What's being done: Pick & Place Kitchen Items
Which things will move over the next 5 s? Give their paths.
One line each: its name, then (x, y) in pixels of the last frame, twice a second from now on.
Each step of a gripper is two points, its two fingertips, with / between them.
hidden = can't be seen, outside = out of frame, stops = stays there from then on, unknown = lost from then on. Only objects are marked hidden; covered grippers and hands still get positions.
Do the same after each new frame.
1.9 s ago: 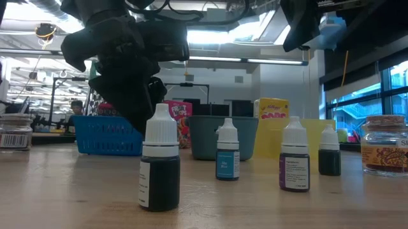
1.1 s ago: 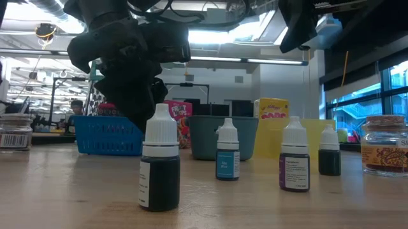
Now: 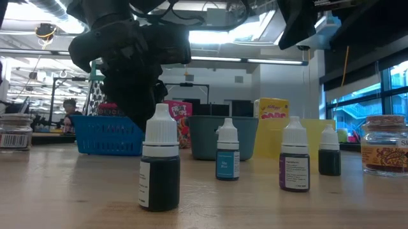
small dark dropper bottle: hidden hidden hidden (173, 87) (184, 91) (206, 101) (215, 108) (212, 112) (209, 117) hidden hidden
robot's left gripper: (164, 142)/(160, 141) (163, 141)/(161, 141) (159, 141)/(156, 141) (166, 101)/(164, 100) (194, 73)/(193, 73) (210, 95)/(210, 94) (213, 105)/(213, 105) (212, 106)/(213, 105) (209, 108)/(210, 108) (210, 122)/(211, 122) (210, 125)/(211, 125)
robot's right gripper: (330, 47)/(281, 47) (329, 45)/(280, 46) (329, 42)/(279, 43) (332, 44)/(286, 32) (343, 43)/(300, 26) (370, 51)/(313, 37) (371, 53)/(314, 39) (372, 64)/(315, 47) stops

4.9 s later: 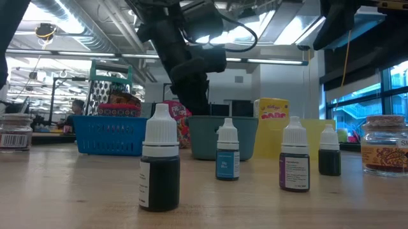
gray-green plastic bin: (223, 138) (221, 138) (218, 138) (215, 138) stops
robot's left gripper: (210, 125)/(211, 125) (206, 134)/(207, 134) (204, 136)/(205, 136) (204, 136)/(205, 136) (204, 136)/(206, 136) (207, 130)/(210, 130) (206, 114)/(209, 114) (195, 91)/(196, 90) (192, 86)/(192, 88) (190, 84)/(189, 86) (143, 83)/(129, 64)
robot's right gripper: (372, 65)/(316, 48) (372, 65)/(315, 48) (370, 66)/(314, 49) (370, 66)/(314, 49) (370, 66)/(314, 49) (372, 67)/(316, 50) (373, 67)/(316, 50) (372, 71)/(316, 53) (372, 65)/(314, 48) (372, 62)/(313, 46) (370, 55)/(311, 40)

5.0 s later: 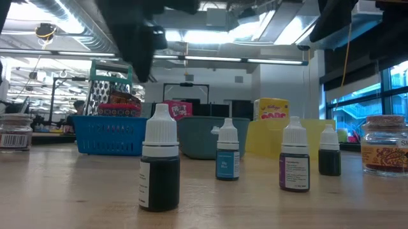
robot's left gripper: (143, 83)/(129, 64) (80, 60)/(53, 50) (52, 63)/(36, 56) (30, 92)/(25, 87) (13, 101)/(30, 98) outside/(13, 108) (15, 110)/(29, 110) (18, 111)/(28, 108) (15, 110)/(24, 109) (16, 110)/(26, 110) (19, 111)/(30, 110)
robot's right gripper: (370, 55)/(311, 40) (361, 45)/(301, 37) (360, 34)/(298, 29) (346, 38)/(291, 32) (348, 28)/(289, 27) (349, 28)/(289, 28) (357, 27)/(293, 29) (353, 38)/(292, 38) (350, 38)/(290, 38) (353, 35)/(291, 36) (363, 40)/(297, 41)

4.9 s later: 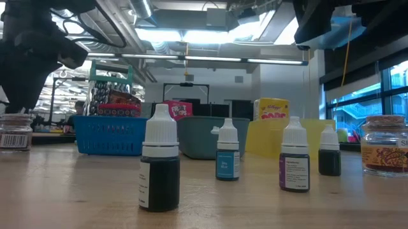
glass spice jar with cork lid: (15, 132) (15, 132) (14, 132) (11, 132) (11, 132) (10, 133) (9, 133) (7, 133) (6, 132) (12, 112) (42, 85)
robot's left gripper: (18, 111)/(29, 110) (16, 116)/(23, 119) (23, 123)/(30, 125) (15, 133)/(19, 136) (10, 133)/(10, 136) (8, 133)/(8, 136) (8, 133)/(7, 136) outside outside (5, 122)/(4, 123) (46, 91)/(59, 87)
robot's right gripper: (363, 40)/(297, 41) (362, 37)/(296, 39) (360, 33)/(294, 36) (361, 36)/(295, 38) (359, 32)/(294, 36) (360, 34)/(295, 37) (357, 26)/(292, 32) (343, 25)/(285, 30) (328, 31)/(277, 33) (325, 32)/(275, 34) (335, 30)/(279, 33)

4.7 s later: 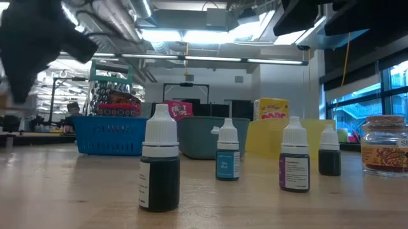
glass spice jar with cork lid: (16, 99) (60, 76) (91, 72) (99, 90) (102, 97) (105, 99) (105, 100) (103, 109) (101, 122) (103, 122) (105, 129)
robot's left gripper: (17, 105)/(18, 104) (55, 79)/(70, 72) (89, 85)/(107, 78) (92, 105)/(110, 102) (94, 107)/(114, 106) (97, 108)/(117, 107) (97, 108)/(118, 107) (97, 112)/(118, 110) (95, 131)/(116, 131) (96, 132)/(117, 131) (99, 132)/(125, 131)
robot's right gripper: (325, 32)/(275, 33) (342, 34)/(283, 35) (389, 48)/(308, 51) (396, 55)/(313, 58) outside/(330, 57) outside/(339, 61) outside/(339, 61) outside/(342, 64) stops

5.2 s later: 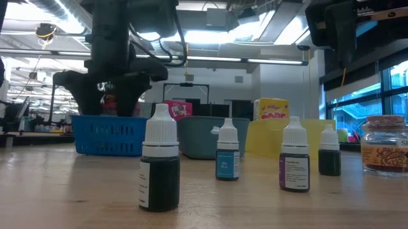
robot's left gripper: (95, 132)/(122, 130) (98, 104)/(123, 104) (106, 67)/(125, 67) (111, 56)/(120, 58) (131, 35)/(128, 28) outside (200, 24)/(171, 2) (230, 73)/(200, 55) (243, 83)/(219, 65) (242, 101)/(215, 84) (241, 102)/(211, 81)
robot's right gripper: outside/(343, 66) outside/(343, 66) outside/(340, 61) (393, 31)/(307, 43) (365, 12)/(292, 31) (295, 22)/(262, 42) (266, 51)/(257, 57) (285, 37)/(272, 48) (288, 51)/(277, 56) stops

